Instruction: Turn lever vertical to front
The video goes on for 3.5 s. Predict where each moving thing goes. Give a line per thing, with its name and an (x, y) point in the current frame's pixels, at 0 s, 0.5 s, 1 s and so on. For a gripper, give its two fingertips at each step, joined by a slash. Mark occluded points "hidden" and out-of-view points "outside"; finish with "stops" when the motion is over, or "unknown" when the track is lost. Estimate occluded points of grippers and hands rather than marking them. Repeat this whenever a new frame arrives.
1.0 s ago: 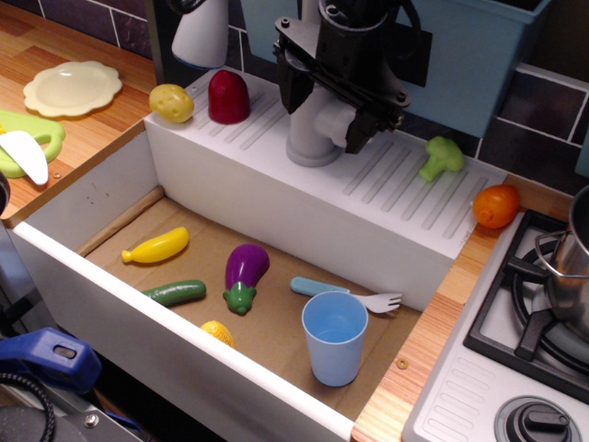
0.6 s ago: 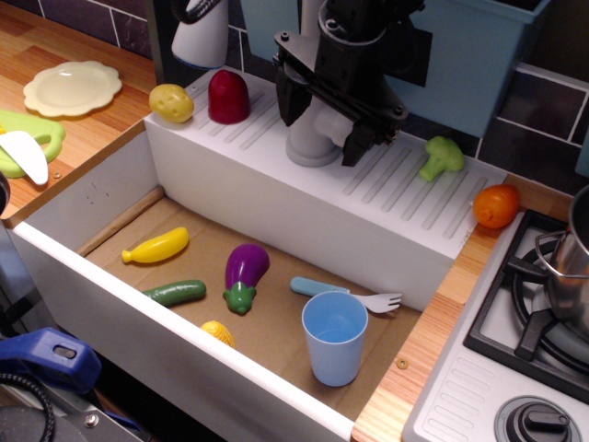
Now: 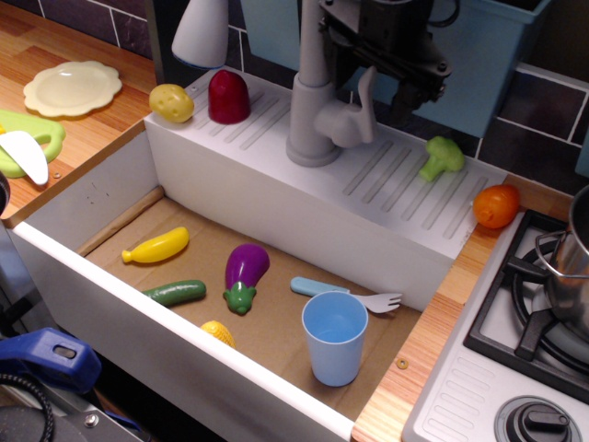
gray faucet lever: (355, 116) (355, 116) (354, 119) (352, 123) (351, 128) stops
black robot gripper: (338, 88)/(396, 122) (342, 85)/(396, 111) (337, 115)/(357, 124) (335, 145)/(353, 153) (334, 175)/(349, 181) (344, 132)/(357, 137) (339, 116)/(351, 120) (331, 143)/(343, 147)

